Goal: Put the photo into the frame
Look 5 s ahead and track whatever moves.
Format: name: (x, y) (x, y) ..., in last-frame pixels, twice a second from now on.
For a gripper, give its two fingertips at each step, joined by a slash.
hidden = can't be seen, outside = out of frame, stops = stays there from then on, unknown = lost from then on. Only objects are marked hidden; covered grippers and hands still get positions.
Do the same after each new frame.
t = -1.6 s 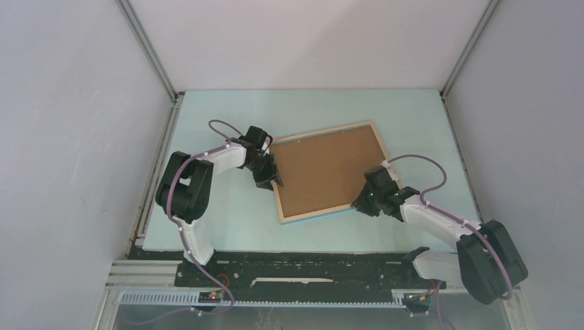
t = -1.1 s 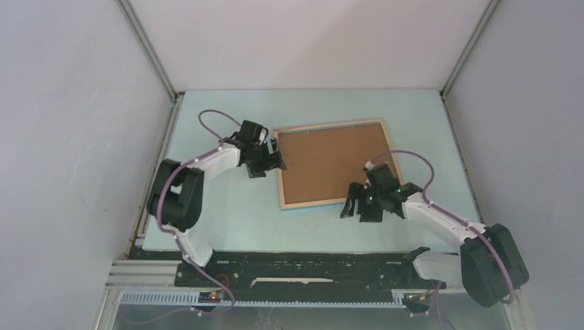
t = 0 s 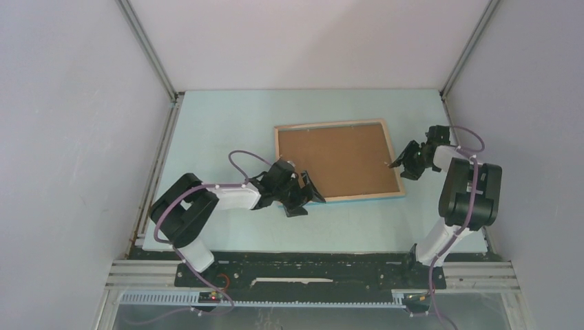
blue wooden picture frame with photo: (335, 162) (333, 156) (332, 151) (332, 151) (332, 151) (334, 158) (339, 180) stops
robot's left gripper: (307, 211)/(323, 200) (283, 184)/(298, 171) (276, 177)/(291, 165) (278, 180)/(292, 165) (280, 178)/(291, 162) (281, 177)/(289, 163) (277, 173)/(285, 166) stops
robot's right gripper: (390, 167)/(399, 174) (376, 201)/(381, 205) (349, 218)/(366, 224) (320, 179)/(335, 172) (316, 188)/(324, 182) (319, 190)/(319, 190) (296, 203)/(302, 201) (290, 163)/(293, 163) (286, 169)/(286, 169) (286, 174)/(286, 174) (284, 167)/(285, 167)

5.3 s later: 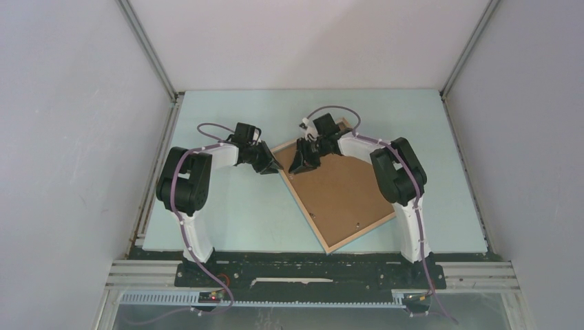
blue wooden picture frame with photo: (338, 182) (338, 182) (335, 182) (335, 182) (335, 182) (336, 178) (335, 175) (334, 175) (321, 170) (312, 167) (312, 167)
robot's left gripper: (278, 170)/(281, 168) (278, 170)/(281, 168) (276, 169)/(279, 167) (260, 166)/(275, 156) (286, 204)/(300, 193) (296, 194)/(298, 192) (290, 188)/(293, 187) (290, 188)/(293, 187) (275, 174)/(277, 174) (247, 174)/(268, 168) (276, 228)/(295, 219)
robot's right gripper: (290, 171)/(294, 172) (291, 177)/(292, 177) (285, 175)/(285, 175) (297, 168)/(304, 168) (310, 199)/(316, 199) (306, 208)/(309, 208) (304, 200)/(307, 200) (298, 203)/(300, 203) (304, 174)/(311, 174) (356, 170)/(373, 174) (353, 156)/(365, 159)

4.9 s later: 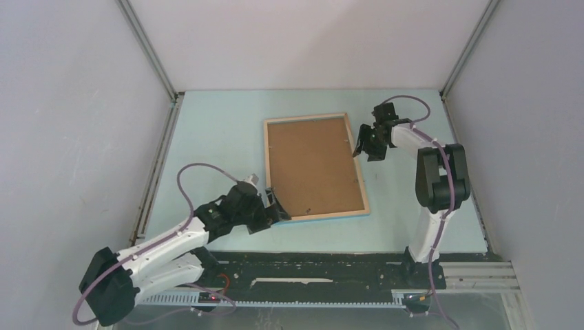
blue wooden picture frame with photo: (312, 167) (314, 166) (324, 166) (332, 171) (333, 171) (332, 171) (331, 170) (331, 170) (329, 168) stops
robot's left gripper: (270, 226)/(289, 217) (298, 232)/(312, 223) (282, 206)/(296, 194) (274, 191)/(281, 185) (270, 186)/(278, 182) (271, 183)/(275, 180) (271, 182)/(275, 180) (270, 182)/(274, 180) (257, 171)/(268, 165) (263, 204)/(282, 195) (282, 208)/(300, 200)
robot's right gripper: (354, 156)/(367, 160) (355, 162)/(358, 163) (363, 179)/(366, 180) (355, 203)/(364, 205) (304, 170)/(311, 171) (286, 184)/(290, 184) (281, 186)/(285, 186) (279, 188)/(282, 188) (321, 161)/(333, 162) (366, 166)/(385, 170) (376, 148)/(392, 152)

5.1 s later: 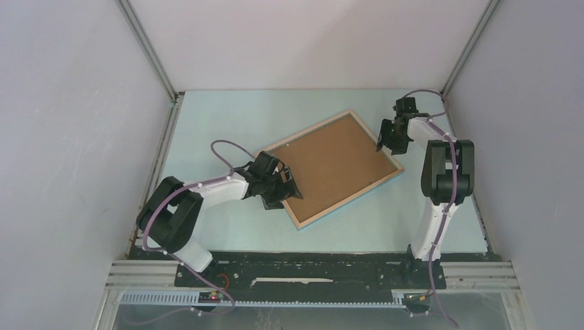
blue wooden picture frame with photo: (328, 166) (324, 163) (320, 164) (320, 164) (320, 169) (327, 182) stops
robot's left gripper: (283, 205)/(301, 196) (264, 169)/(282, 160) (236, 167)/(259, 159) (268, 202)/(281, 184) (272, 193)/(281, 181) (270, 184)/(281, 174) (263, 176)/(271, 170) (266, 169)/(269, 167) stops
robot's right gripper: (378, 150)/(391, 154) (374, 184)/(383, 190) (364, 183)/(377, 187) (311, 195)/(322, 194) (302, 208)/(311, 206) (295, 214)/(304, 213) (287, 176)/(293, 176) (301, 195)/(307, 194) (306, 201)/(311, 198) (303, 211)/(307, 208) (303, 212)/(307, 209)

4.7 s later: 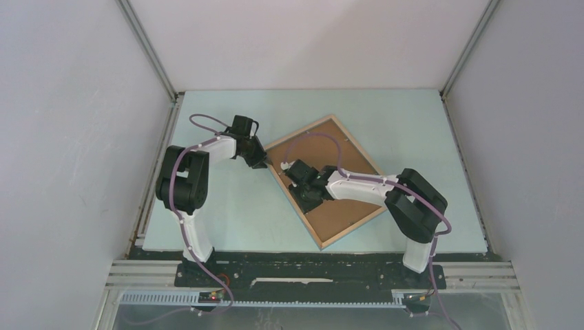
blue wooden picture frame with photo: (328, 178) (328, 179) (328, 180) (328, 180) (328, 180) (328, 180) (328, 179) (320, 169) (296, 152) (269, 139) (278, 140)
robot's left gripper: (267, 165)/(271, 163) (267, 165)/(270, 163) (267, 165)/(270, 163) (259, 164)/(272, 155) (250, 176)/(266, 166) (248, 189)/(264, 179) (247, 188)/(263, 178) (239, 183)/(256, 172) (212, 169)/(229, 156) (236, 165)/(252, 154) (250, 159)/(266, 149)
robot's right gripper: (303, 211)/(308, 208) (301, 210)/(307, 207) (335, 175)/(349, 172) (339, 192)/(358, 189) (304, 228)/(320, 219) (300, 232)/(309, 225) (307, 225)/(307, 225) (297, 207)/(297, 207) (269, 172)/(269, 172) (271, 139)/(271, 139) (324, 117)/(324, 117)

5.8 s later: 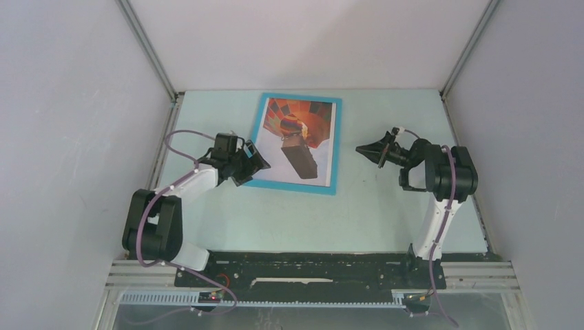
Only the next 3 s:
blue wooden picture frame with photo: (294, 143) (294, 143) (333, 142) (348, 148) (354, 139) (360, 129) (363, 124)
robot's left gripper: (252, 178)/(269, 166) (239, 174)/(254, 158) (316, 194)/(334, 185) (278, 172)/(293, 162) (258, 174)/(276, 165) (265, 174)/(280, 165) (256, 171)/(274, 163)
robot's right gripper: (357, 147)/(357, 147) (343, 162)/(349, 168) (359, 158)/(372, 165) (334, 173)/(351, 178) (318, 193)/(336, 198) (385, 162)/(398, 177) (400, 141)/(416, 155)

